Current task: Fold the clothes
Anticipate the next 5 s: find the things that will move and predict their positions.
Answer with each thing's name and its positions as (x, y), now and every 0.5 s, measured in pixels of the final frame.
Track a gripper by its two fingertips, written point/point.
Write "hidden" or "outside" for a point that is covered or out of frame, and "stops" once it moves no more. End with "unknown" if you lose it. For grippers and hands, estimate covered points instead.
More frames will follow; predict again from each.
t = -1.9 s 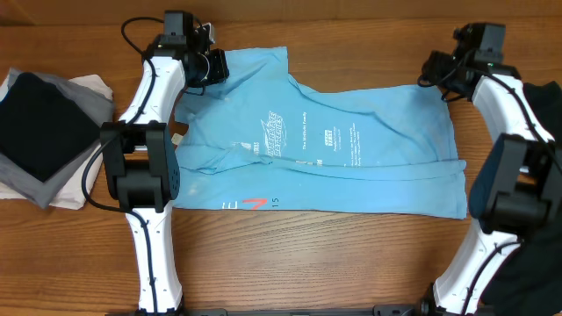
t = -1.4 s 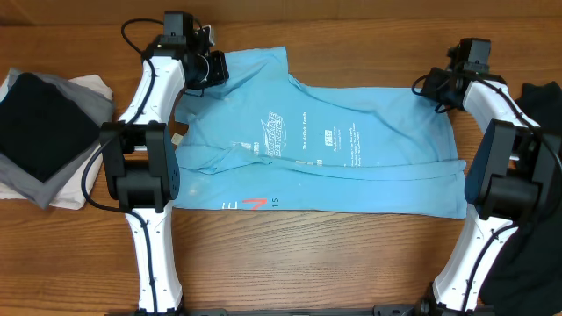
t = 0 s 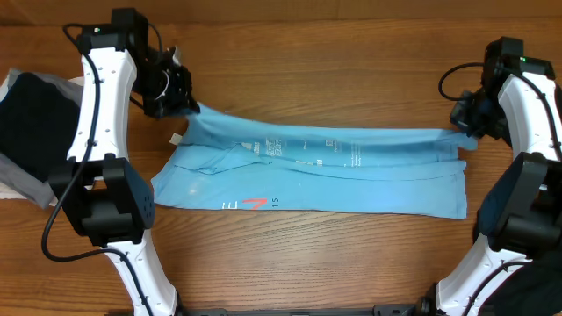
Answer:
light blue T-shirt: (309, 167) (309, 172) (309, 174) (309, 174) (309, 174) (309, 174) (309, 174) (307, 174) (303, 173) (295, 171) (290, 171)
robot's left gripper: (197, 112)/(197, 112) (190, 142)/(190, 141) (193, 180)/(193, 180) (185, 184)/(189, 183) (186, 152)/(191, 151) (203, 150)/(208, 149) (201, 152)/(211, 151) stops
robot's right gripper: (465, 133)/(466, 134) (466, 154)/(467, 155) (461, 162)/(464, 163) (450, 173)/(467, 180) (454, 169)/(472, 179) (451, 165)/(467, 176) (438, 177)/(461, 190) (437, 183)/(438, 184) (453, 160)/(454, 160) (387, 163)/(388, 163) (354, 163)/(357, 163)

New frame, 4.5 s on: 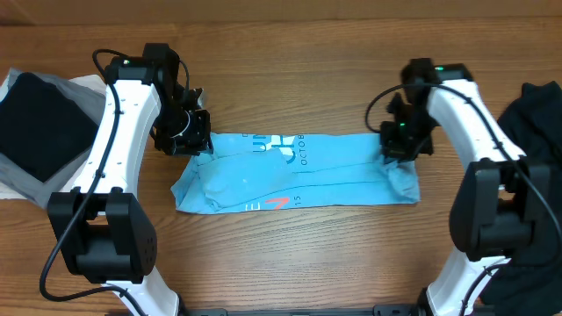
robot's right gripper: (387, 163)/(388, 163) (354, 163)/(357, 163) (338, 166)/(354, 166) (340, 169)/(354, 168) (382, 148)/(393, 150) (372, 158)/(381, 160) (313, 148)/(322, 149) (351, 164)/(367, 166) (335, 170)/(349, 170) (339, 170)/(339, 170) (326, 157)/(326, 157)

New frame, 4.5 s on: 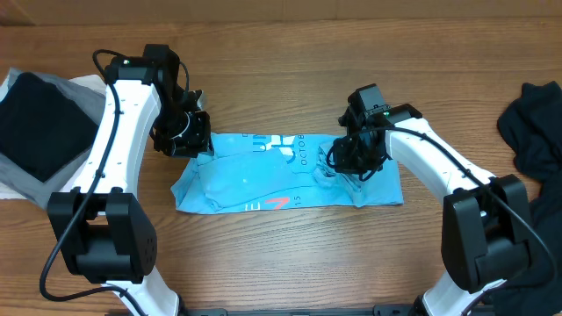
robot's left gripper: (198, 156)/(213, 153) (198, 156)/(213, 153) (198, 156)/(213, 153) (198, 156)/(213, 153) (198, 156)/(213, 153) (191, 158)/(213, 155) (186, 160)/(214, 158) (190, 166)/(217, 169) (186, 168)/(215, 172) (198, 174)/(212, 176) (214, 184)/(217, 184)
robot's right gripper: (337, 169)/(337, 169) (326, 157)/(327, 157) (322, 170)/(335, 170) (338, 154)/(351, 155) (328, 171)/(339, 172) (321, 178)/(335, 178) (361, 139)/(385, 143) (367, 141)/(391, 146) stops

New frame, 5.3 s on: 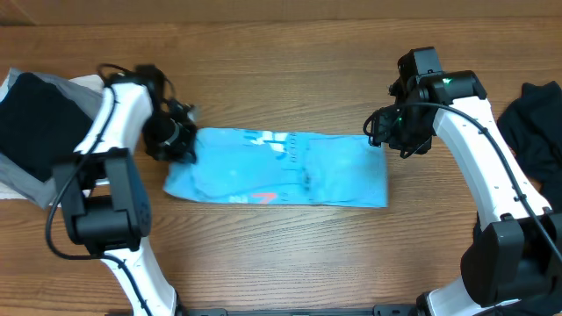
light blue T-shirt: (279, 168) (233, 157) (262, 162) (270, 162) (270, 160) (270, 159) stops
robot's left gripper: (191, 161)/(194, 161) (148, 131)/(153, 130) (237, 135)/(243, 136) (276, 137)/(284, 139) (274, 128)/(283, 130) (223, 121)/(233, 121) stops
robot's right gripper: (370, 142)/(396, 147) (380, 140)/(408, 146) (380, 141)/(409, 146) (380, 142)/(409, 147) (358, 144)/(386, 148) (295, 149)/(317, 147) (294, 152)/(308, 152) (289, 148)/(303, 148) (285, 140)/(300, 141) stops

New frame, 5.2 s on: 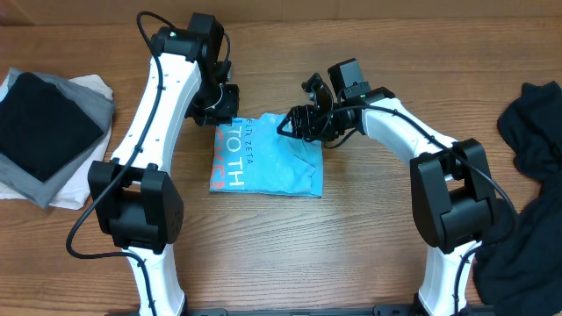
light blue T-shirt: (268, 155) (266, 155) (271, 158) (273, 159) (273, 159) (273, 159) (273, 159) (289, 165) (304, 171) (306, 172) (302, 168)
robot's left gripper: (220, 124)/(231, 123) (220, 125)/(231, 124) (220, 125)/(231, 125) (220, 125)/(231, 125) (220, 125)/(231, 125) (220, 125)/(231, 125) (220, 125)/(231, 125) (219, 125)/(231, 125) (228, 118)/(242, 117) (265, 162)/(280, 162) (264, 150)/(282, 149)
robot's right gripper: (279, 131)/(299, 132) (281, 142)/(292, 143) (301, 149)/(301, 149) (304, 140)/(313, 142) (302, 132)/(318, 134) (299, 135)/(314, 137) (304, 140)/(305, 140) (333, 165)/(333, 165) (349, 179)/(350, 179) (362, 198)/(363, 198) (341, 196)/(343, 197)

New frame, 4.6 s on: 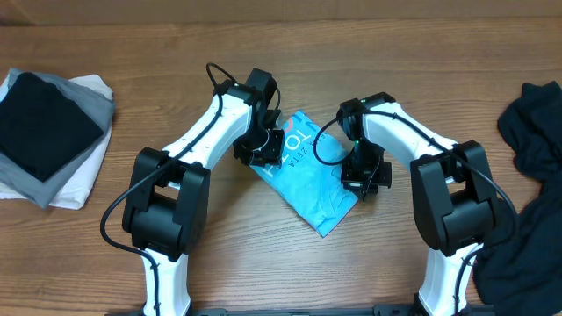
light blue T-shirt: (306, 172) (301, 167) (298, 163) (298, 163) (302, 162) (225, 135) (164, 114) (178, 120) (235, 129) (248, 142) (258, 152)
robot's left gripper: (265, 165)/(281, 165) (261, 139)/(279, 139) (219, 137)/(239, 126) (260, 191)/(282, 181) (283, 183)/(284, 182) (206, 137)/(207, 137) (155, 109)/(156, 109) (171, 114)/(172, 114) (227, 119)/(228, 118) (248, 158)/(249, 157) (241, 175)/(242, 175)
robot's right gripper: (362, 202)/(363, 202) (334, 196)/(337, 197) (335, 174)/(347, 176) (344, 155)/(360, 158) (346, 160)/(361, 163) (347, 163)/(362, 165) (347, 163)/(362, 166) (347, 164)/(362, 167) (347, 164)/(362, 167) (320, 169)/(339, 172) (272, 185)/(297, 195)

